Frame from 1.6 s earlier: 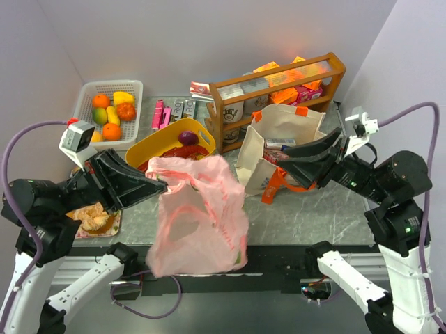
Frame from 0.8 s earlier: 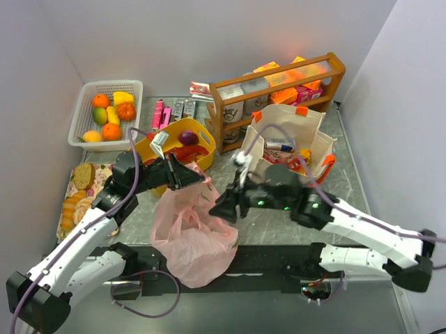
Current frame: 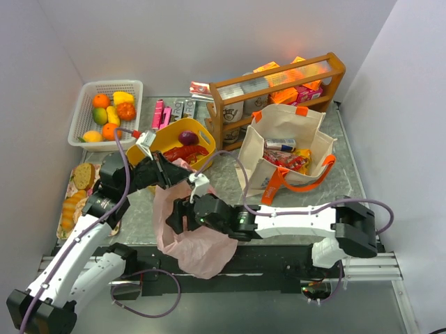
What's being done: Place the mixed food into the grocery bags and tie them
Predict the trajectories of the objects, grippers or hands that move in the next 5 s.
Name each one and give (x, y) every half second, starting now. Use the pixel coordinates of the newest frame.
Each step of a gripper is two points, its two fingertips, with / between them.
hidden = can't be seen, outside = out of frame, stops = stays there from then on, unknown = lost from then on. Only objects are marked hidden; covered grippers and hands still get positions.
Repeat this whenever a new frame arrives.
pink plastic bag: (194, 225) (198, 217) (201, 213) (201, 214) (199, 217) (198, 219) (209, 214) (220, 213) (225, 215) stops
robot's left gripper: (193, 172)/(193, 172) (180, 173)/(180, 173) (158, 179)/(158, 179) (164, 184)/(164, 184) (163, 185)/(163, 185) (162, 187)/(162, 187) (160, 188)/(160, 188) (158, 199)/(171, 195) (136, 155)/(160, 148) (143, 167)/(165, 159) (146, 177)/(168, 169)
robot's right gripper: (167, 221)/(183, 213) (198, 205)/(198, 205) (260, 176)/(260, 176) (246, 174)/(264, 169) (217, 178)/(237, 165) (178, 215)/(190, 195) (213, 193)/(213, 193) (238, 166)/(238, 166) (236, 163)/(236, 163) (232, 161)/(232, 161) (232, 160)/(232, 160)

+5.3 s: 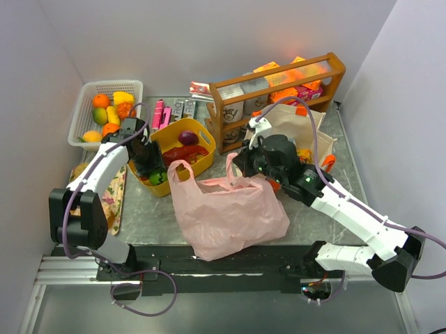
pink plastic bag: (228, 213) (225, 212) (226, 212) (226, 214) (225, 216) (220, 217) (219, 217) stops
green toy watermelon: (157, 176) (173, 119) (222, 162) (236, 189) hidden hidden hidden hidden hidden hidden hidden
purple onion: (188, 138) (188, 138) hidden hidden (187, 137) hidden hidden (188, 138) (188, 137) (188, 135) (202, 150)
robot's left gripper: (154, 176)/(166, 172) (165, 120)/(179, 118) (217, 161)/(225, 163) (237, 198)/(241, 200) (230, 192)/(241, 199) (179, 135)/(202, 135) (175, 140)/(193, 139) (179, 137)/(196, 136) (182, 137)/(195, 135) (181, 133)/(195, 131) (193, 138)/(206, 141)
robot's right gripper: (234, 159)/(234, 159) (230, 156)/(230, 156) (230, 149)/(230, 149) (229, 153)/(229, 153) (233, 157)/(233, 157) (237, 156)/(237, 156) (233, 154)/(233, 154) (231, 153)/(231, 153) stops

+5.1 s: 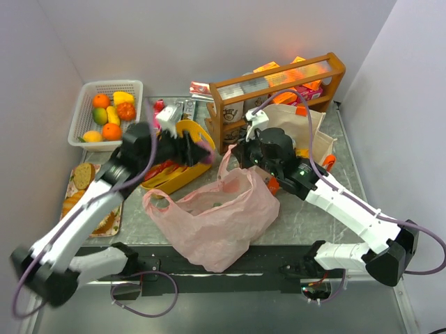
pink plastic bag: (215, 216) (215, 216) (221, 214) (220, 213) (219, 212) (218, 211) (219, 210) (219, 210) (222, 210) (225, 209) (227, 209)
purple onion: (204, 152) (219, 181) hidden hidden hidden hidden hidden hidden hidden hidden hidden
orange fruit: (111, 131) (111, 131) (111, 131) hidden (111, 131) (114, 132) (120, 132) (182, 156) (223, 178) (227, 188) (216, 201)
robot's left gripper: (196, 146)/(208, 151) (216, 174)/(225, 180) (221, 180)/(235, 189) (137, 135)/(159, 131) (105, 121)/(122, 112) (104, 133)/(120, 125) (114, 135)/(127, 128) (204, 129)/(214, 133) (231, 170)/(238, 177) (249, 177)/(255, 184) (246, 179)/(255, 190)
robot's right gripper: (232, 149)/(232, 149) (234, 149)/(234, 149) (237, 149)/(237, 149) (237, 150)/(237, 150) (235, 146)/(235, 146) (238, 146)/(238, 146) (238, 143)/(238, 143) (239, 142)/(239, 142) (241, 142)/(241, 142) stops

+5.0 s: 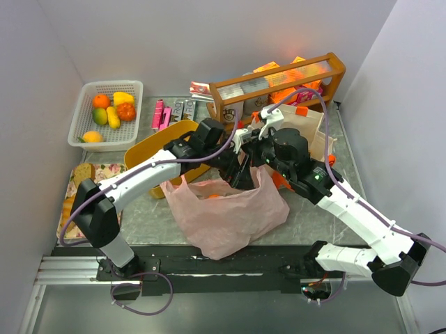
yellow lemon: (92, 137) (92, 137) (92, 137) (94, 137) (97, 137) (133, 146) (194, 163) (235, 174) hidden hidden hidden
robot's left gripper: (245, 179)/(255, 190) (170, 136)/(189, 140) (86, 116)/(108, 109) (82, 134)/(104, 128) (86, 143)/(105, 139) (114, 118)/(133, 114) (212, 134)/(224, 138) (244, 180)/(251, 186) (249, 190)/(258, 198) (229, 175)/(245, 185) (175, 176)/(195, 171)
robot's right gripper: (243, 145)/(243, 145) (244, 145)/(244, 145) (244, 144)/(244, 144) (243, 147)/(243, 147) (244, 148)/(244, 148) (245, 148)/(245, 148) (245, 145)/(245, 145) (246, 144)/(246, 144) (252, 148)/(252, 148) (255, 149)/(255, 149) (257, 154)/(257, 154)

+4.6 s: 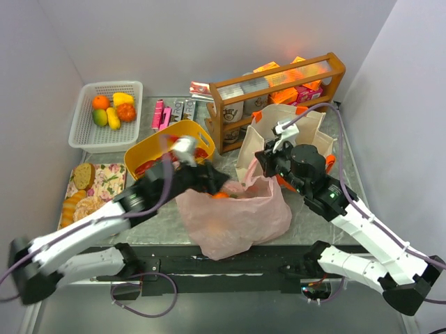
pink plastic bag: (233, 214) (233, 214) (234, 215) (228, 204) (219, 194) (222, 208) stops
green toy watermelon: hidden hidden hidden hidden (231, 208) (241, 219) (238, 217) (235, 217) (229, 219) stops
purple onion: hidden hidden hidden (236, 197) (230, 190) (236, 199) (235, 199) (236, 199) hidden hidden hidden
orange fruit: (221, 200) (221, 200) (221, 200) (216, 197) (210, 195) (218, 202) stops
yellow lemon: hidden hidden hidden hidden (198, 209) (205, 223) (203, 224) (202, 223) (204, 224) (205, 223) hidden
robot's left gripper: (210, 168)/(229, 175) (173, 188)/(193, 182) (171, 181)/(190, 172) (190, 170)/(190, 170) (175, 158)/(175, 158) (196, 178)/(196, 178) (197, 169)/(205, 175) (176, 168)/(193, 180) (174, 172)/(191, 184) (174, 172)/(190, 184) (177, 168)/(194, 182)
robot's right gripper: (256, 152)/(256, 152) (256, 156)/(256, 156) (259, 163)/(259, 163) (259, 163)/(259, 163) (269, 156)/(269, 156) (226, 189)/(226, 189) (213, 182)/(213, 182) (226, 174)/(232, 169) (232, 169)/(252, 151) (191, 180)/(204, 164) (194, 168)/(194, 168)

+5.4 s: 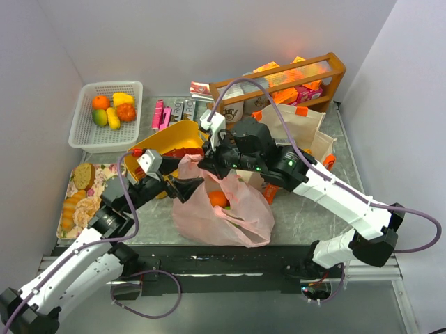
robot's left gripper: (188, 160)/(203, 177) (199, 160)/(212, 176) (212, 172)/(220, 182) (212, 178)/(212, 178) (209, 179)/(209, 179) (206, 182)/(206, 182) (223, 187)/(223, 187) (223, 192)/(224, 195) (217, 186)/(224, 203) (218, 188)/(225, 205) (218, 185)/(223, 199)
robot's right gripper: (198, 164)/(198, 164) (199, 165)/(199, 165) (198, 161)/(198, 161) (197, 171)/(212, 154) (215, 204)/(224, 183) (215, 196)/(215, 196) (209, 184)/(209, 184) (206, 173)/(206, 173) (200, 172)/(200, 172) (196, 174)/(196, 174) (194, 175)/(194, 175)

